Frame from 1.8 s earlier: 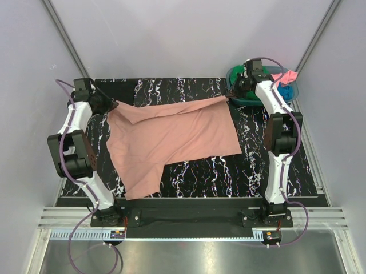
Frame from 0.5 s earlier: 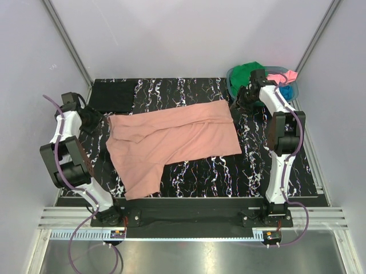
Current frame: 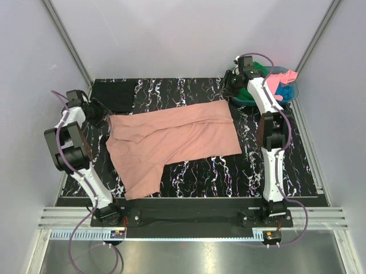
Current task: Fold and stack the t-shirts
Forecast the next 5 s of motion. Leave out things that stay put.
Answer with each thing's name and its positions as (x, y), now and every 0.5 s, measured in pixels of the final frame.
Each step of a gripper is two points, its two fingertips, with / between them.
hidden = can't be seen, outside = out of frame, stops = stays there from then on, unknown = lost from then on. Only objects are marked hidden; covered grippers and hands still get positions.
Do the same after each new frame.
robot's left gripper: (107, 122)/(113, 114) (111, 116)/(113, 114) (105, 111)/(105, 110) (100, 121)/(106, 111) (101, 126)/(107, 117) (112, 135)/(115, 129) (112, 139)/(116, 133) (113, 140)/(117, 134) (113, 141)/(117, 135) (111, 138)/(116, 130) (111, 139)/(116, 131)
robot's right gripper: (218, 93)/(224, 95) (216, 97)/(218, 98) (218, 99)/(218, 99) (216, 98)/(220, 100) (220, 100)/(227, 103) (221, 116)/(226, 118) (221, 116)/(229, 118) (222, 114)/(229, 120) (222, 119)/(228, 125) (225, 117)/(225, 117) (225, 124)/(226, 124)

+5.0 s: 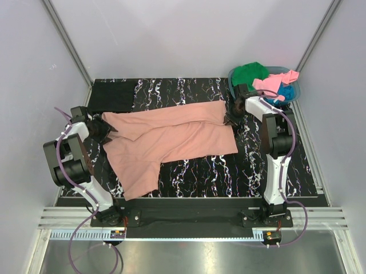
robot's left gripper: (111, 139)/(116, 131) (118, 145)/(125, 137) (117, 179)/(123, 172) (117, 187)/(124, 180) (117, 153)/(125, 146) (120, 153)/(129, 147) (122, 153)/(131, 147) (122, 151)/(131, 144) (138, 166)/(148, 160) (134, 181)/(141, 177) (130, 193)/(137, 187)
robot's right gripper: (225, 123)/(226, 124) (227, 123)/(239, 128) (229, 147)/(236, 150) (225, 144)/(232, 148) (223, 137)/(231, 140) (225, 142)/(233, 144) (232, 146)/(241, 152) (237, 152)/(239, 153) (243, 136)/(243, 136) stops

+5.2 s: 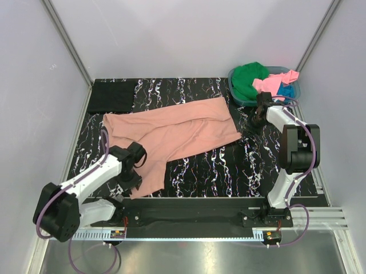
salmon pink t-shirt: (164, 136) (164, 136) (164, 135) (164, 135) (164, 135) (164, 135) (163, 136) (164, 134) (166, 128) (166, 126) (166, 125)
robot's left gripper: (131, 193)/(136, 189) (134, 190)/(139, 186) (138, 175)/(144, 171) (133, 184)/(138, 181) (135, 183)/(140, 179) (134, 179)/(134, 179) (131, 184)/(131, 184) (131, 172)/(131, 172) (123, 138)/(123, 138) (117, 119)/(117, 119) (119, 111)/(119, 111)
robot's right gripper: (243, 136)/(243, 136) (243, 136)/(243, 136) (243, 134)/(243, 134) (243, 134)/(243, 134) (243, 134)/(243, 134) (243, 134)/(243, 134) (241, 143)/(241, 143) (244, 142)/(244, 142) (242, 123)/(242, 123) (238, 115)/(238, 115) (233, 114)/(233, 114)

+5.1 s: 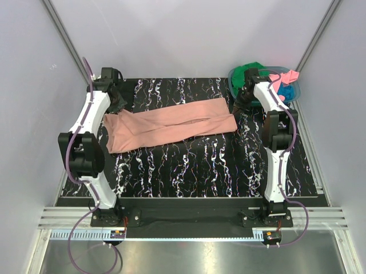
salmon pink t-shirt: (166, 124) (166, 124) (166, 124) (166, 124) (166, 124) (166, 124) (166, 124) (168, 125) (174, 135) stops
robot's left gripper: (119, 111)/(119, 111) (114, 107)/(114, 107) (116, 110)/(116, 110) (107, 112)/(118, 105) (104, 148)/(116, 139) (105, 150)/(117, 142) (107, 156)/(118, 148) (109, 154)/(109, 154) (95, 157)/(103, 152) (127, 137)/(138, 129) (137, 131)/(145, 124)
robot's right gripper: (233, 113)/(233, 113) (233, 112)/(233, 112) (232, 111)/(232, 111) (226, 106)/(233, 109) (225, 118)/(234, 121) (226, 127)/(236, 131) (229, 128)/(236, 132) (234, 132)/(234, 132) (232, 165)/(233, 166) (225, 153)/(239, 157) (227, 150)/(242, 155)

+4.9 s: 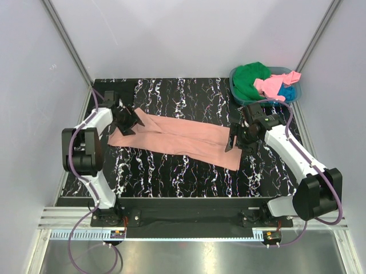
salmon pink t-shirt: (174, 138) (174, 138) (174, 138) (174, 138) (174, 137) (174, 137) (174, 136) (174, 136) (180, 138) (191, 141) (193, 141)
robot's left gripper: (136, 133)/(144, 125) (142, 130)/(146, 126) (159, 117)/(165, 112) (135, 130)/(144, 125) (139, 131)/(143, 129) (145, 123)/(145, 123) (164, 107)/(176, 102) (129, 133)/(141, 127) (132, 137)/(145, 133) (150, 119)/(162, 117) (152, 103)/(162, 98)
robot's right gripper: (226, 151)/(241, 155) (228, 149)/(243, 153) (228, 149)/(243, 153) (229, 150)/(243, 154) (229, 150)/(244, 154) (229, 150)/(243, 154) (224, 141)/(238, 144) (219, 134)/(233, 136) (224, 144)/(238, 147) (220, 170)/(235, 175) (201, 151)/(217, 153)

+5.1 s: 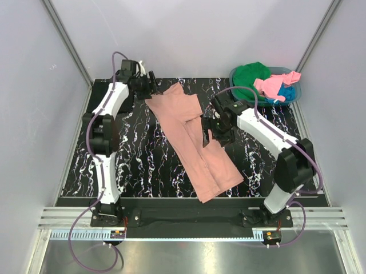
salmon pink t-shirt: (193, 141) (193, 140) (193, 140) (181, 135) (180, 135) (180, 135) (180, 136) stops
robot's left gripper: (153, 98)/(163, 93) (178, 113)/(189, 110) (176, 114)/(184, 109) (170, 103)/(178, 96) (162, 124)/(172, 120) (162, 171)/(168, 168) (157, 174)/(164, 171) (164, 168)/(171, 164) (170, 183)/(176, 179) (171, 175)/(180, 174) (169, 173)/(178, 173)
robot's right gripper: (204, 146)/(220, 146) (204, 150)/(219, 147) (199, 159)/(214, 157) (180, 151)/(194, 151) (202, 162)/(213, 163) (205, 171)/(205, 172) (213, 182)/(213, 182) (202, 172)/(206, 174) (206, 182)/(208, 183) (193, 113)/(201, 117) (198, 98)/(204, 102)

